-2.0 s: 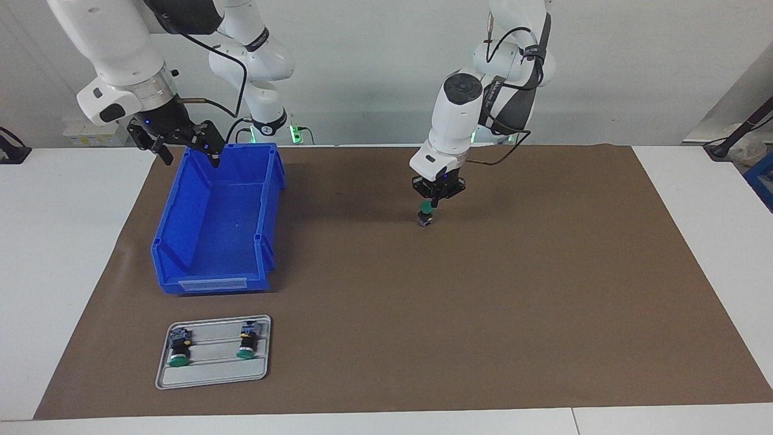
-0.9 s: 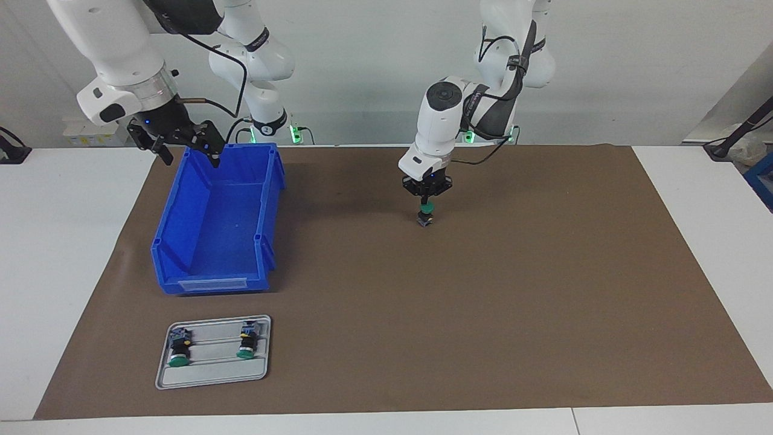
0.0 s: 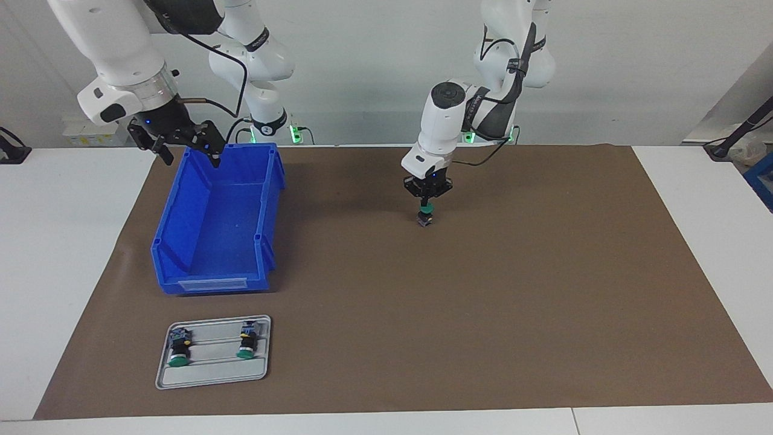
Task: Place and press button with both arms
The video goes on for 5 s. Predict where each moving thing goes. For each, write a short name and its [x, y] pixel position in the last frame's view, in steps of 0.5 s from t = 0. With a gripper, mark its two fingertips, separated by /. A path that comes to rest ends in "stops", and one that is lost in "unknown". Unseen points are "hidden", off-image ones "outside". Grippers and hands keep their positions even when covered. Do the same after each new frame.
robot's left gripper: [422, 204]/[422, 204] [425, 201]/[425, 201] [486, 191]/[487, 191] [559, 165]/[559, 165] [557, 161]/[566, 161] [545, 158]/[583, 158] [552, 172]/[592, 171] stops
robot's right gripper: [172, 161]/[216, 164] [174, 161]/[218, 164] [199, 165]/[241, 168] [262, 166]/[298, 175] [331, 176]/[362, 190] [374, 189]/[401, 205] [394, 196]/[419, 212] [413, 203]/[437, 218] [414, 203]/[435, 217] [416, 206]/[434, 217] [422, 209]/[433, 216]

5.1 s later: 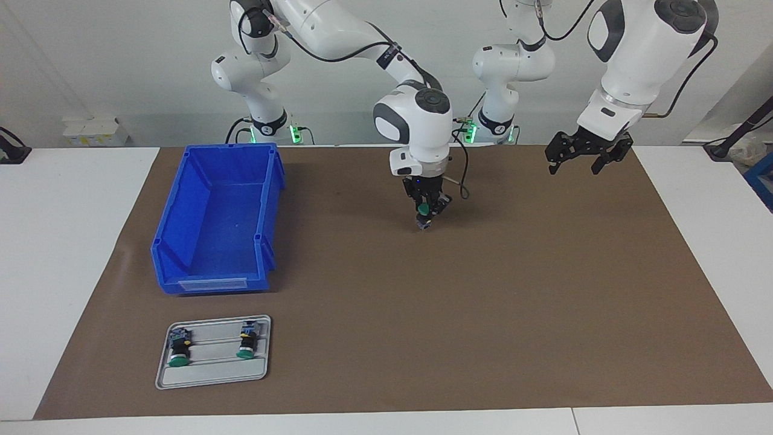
green-capped push button: [424, 216] [379, 212] [311, 207] [250, 217] [216, 237] [215, 253] [223, 256] stops
robot's right gripper: [418, 210]/[430, 217] [375, 205]/[388, 212] [309, 200]/[325, 203] [236, 207]/[254, 206] [199, 235]/[217, 232] [207, 252]/[224, 247] [213, 254]/[229, 250] [216, 257]/[233, 252] [199, 244]/[234, 243] [203, 206]/[240, 211] [188, 171]/[229, 176]

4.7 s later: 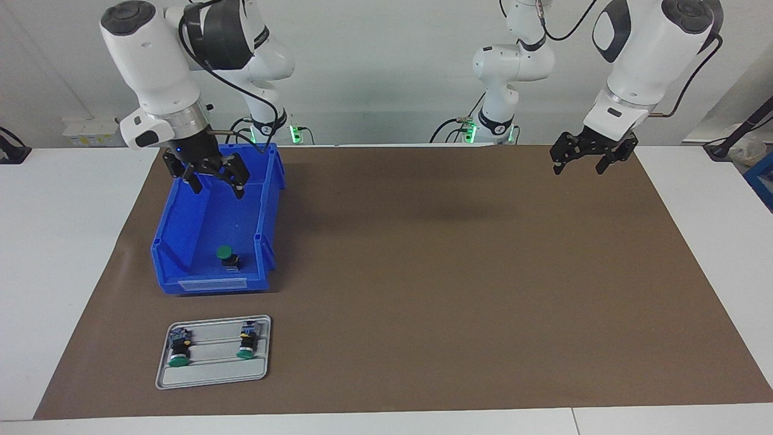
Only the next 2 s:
robot's right gripper: [201, 191]/[239, 196] [184, 162]/[226, 168] stops

